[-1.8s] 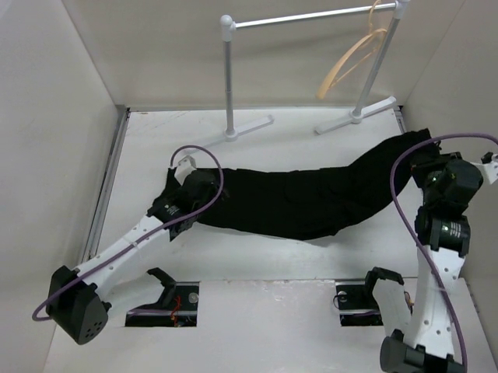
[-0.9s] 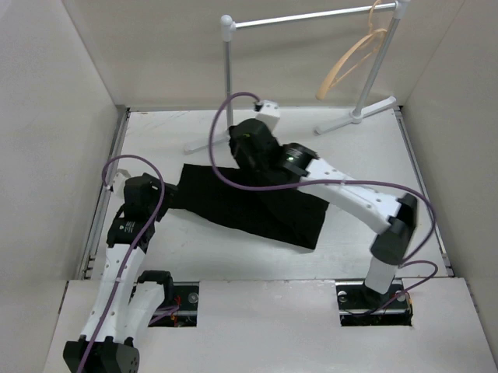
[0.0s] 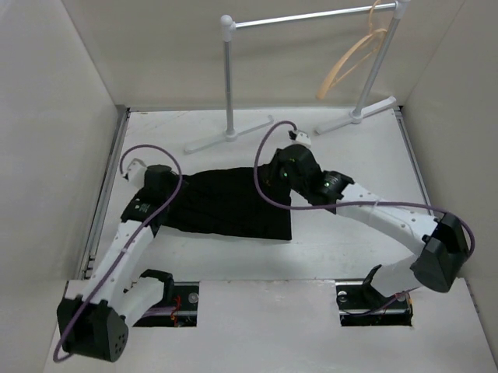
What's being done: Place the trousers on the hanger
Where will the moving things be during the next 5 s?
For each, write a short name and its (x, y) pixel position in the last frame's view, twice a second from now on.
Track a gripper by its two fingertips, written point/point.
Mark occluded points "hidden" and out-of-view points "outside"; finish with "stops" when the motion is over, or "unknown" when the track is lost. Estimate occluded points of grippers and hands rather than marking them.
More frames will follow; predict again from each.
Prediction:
black trousers: (227, 204) (220, 203) (218, 208) (223, 210) (222, 210) (220, 208) (221, 205) (216, 205) stops
robot's left gripper: (171, 196)/(182, 182) (160, 217)/(169, 203) (163, 205)/(171, 192) (186, 201)/(192, 196) (178, 196)/(185, 188) (171, 204)/(178, 194) (190, 184)/(198, 176) (222, 191)/(231, 185) (212, 179)/(222, 171) (219, 207)/(227, 204) (222, 210)/(231, 206)
robot's right gripper: (260, 174)/(263, 175) (277, 220)/(291, 226) (275, 236)/(276, 236) (288, 233)/(292, 236) (277, 183)/(279, 184) (278, 176)/(279, 177) (279, 173)/(282, 175) (280, 232)/(281, 232) (288, 211)/(290, 213) (340, 77)/(345, 82) (341, 55)/(349, 63)

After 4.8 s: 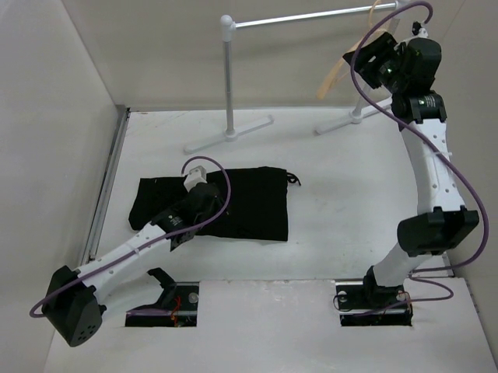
wooden hanger: (354, 56) (356, 54) (354, 48) (351, 67) (327, 116) (311, 178) (314, 186) (298, 203) (292, 206) (285, 206) (262, 206)
robot's left gripper: (221, 209)/(230, 206) (221, 209)/(230, 205) (218, 212)/(230, 206) (220, 202)/(233, 195) (245, 149)/(258, 144) (293, 165)/(309, 164) (305, 174)/(308, 174) (289, 194)/(293, 193) (282, 200)/(285, 200) (277, 202)/(280, 201) (253, 201)/(256, 200)
robot's right gripper: (346, 55)/(355, 65) (337, 62)/(339, 64) (335, 56)/(336, 57) (332, 80)/(332, 81) (311, 132)/(312, 133) (296, 193)/(296, 194) (297, 202)/(298, 203) (308, 205)/(309, 205) (287, 210)/(294, 214) (278, 211)/(280, 212) (290, 194)/(291, 194)

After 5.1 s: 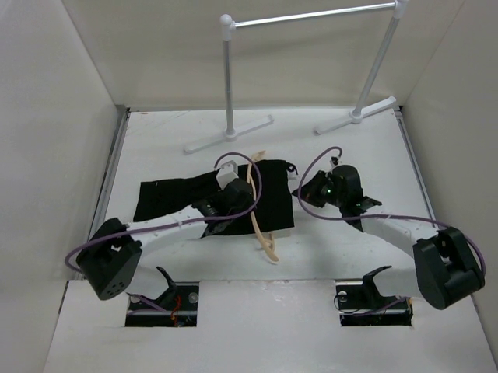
black trousers: (221, 201) (205, 205) (208, 207) (219, 208) (228, 208) (239, 202) (247, 193) (250, 199) (252, 212) (267, 206) (270, 205)
wooden hanger: (259, 206) (240, 213) (232, 215) (224, 216) (220, 214) (234, 195) (242, 170) (248, 175) (251, 180) (259, 159) (265, 174)
robot's left gripper: (250, 201)/(254, 200) (228, 208)/(231, 207) (228, 210)/(232, 209) (213, 211)/(216, 210) (211, 209)/(215, 208) (226, 186)/(231, 185) (247, 147)/(251, 146) (253, 148)/(257, 148) (219, 141)/(234, 136) (189, 143)/(202, 134) (238, 164)/(250, 152)
robot's right gripper: (293, 193)/(293, 193) (292, 193)/(300, 199) (267, 224)/(267, 224) (286, 205)/(286, 205) (292, 217)/(295, 219) (295, 198)/(307, 204) (268, 181)/(275, 178) (230, 199)/(236, 197) (242, 195)/(245, 194) (267, 152)/(268, 152) (272, 176)/(272, 176)

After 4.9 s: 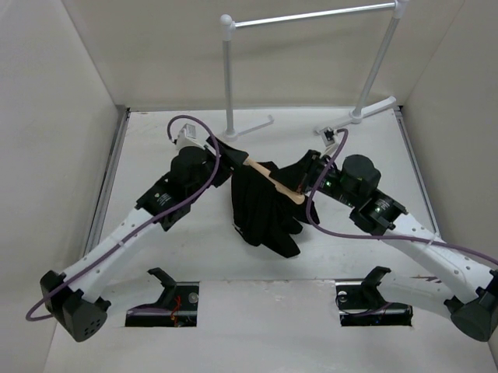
black trousers: (268, 206) (276, 203) (275, 200) (271, 198) (271, 168) (291, 125) (334, 82) (333, 82) (335, 88) (331, 96) (325, 91)
wooden hanger: (263, 171) (274, 189) (269, 193) (270, 192) (275, 162) (298, 108) (340, 59) (346, 56) (343, 59) (340, 64) (333, 60)
robot's left gripper: (233, 164)/(246, 153) (261, 167)/(266, 163) (272, 172)/(275, 170) (273, 170)/(277, 169) (249, 151)/(265, 143) (221, 154)/(235, 146) (210, 196)/(230, 186) (205, 199)/(229, 187) (197, 205)/(222, 191) stops
robot's right gripper: (270, 172)/(271, 172) (282, 189)/(282, 189) (278, 199)/(287, 199) (254, 208)/(254, 208) (263, 184)/(264, 183) (286, 116)/(286, 116) (326, 59)/(326, 60) (332, 59)/(333, 60) (331, 61)/(331, 62) (329, 60)/(332, 68) (328, 58)/(336, 74)

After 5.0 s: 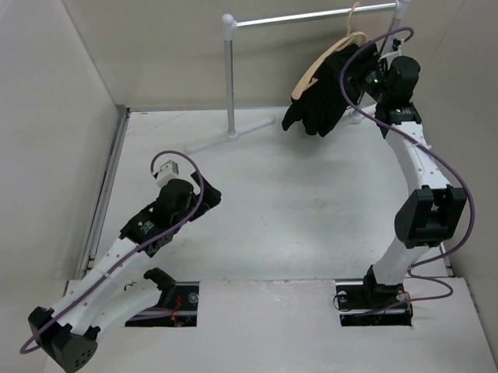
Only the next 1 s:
robot's left gripper: (195, 207)/(219, 192) (198, 199)/(225, 185) (205, 207)/(233, 197)
robot's right gripper: (328, 58)/(336, 74) (346, 98)/(357, 112) (334, 193)/(354, 208)

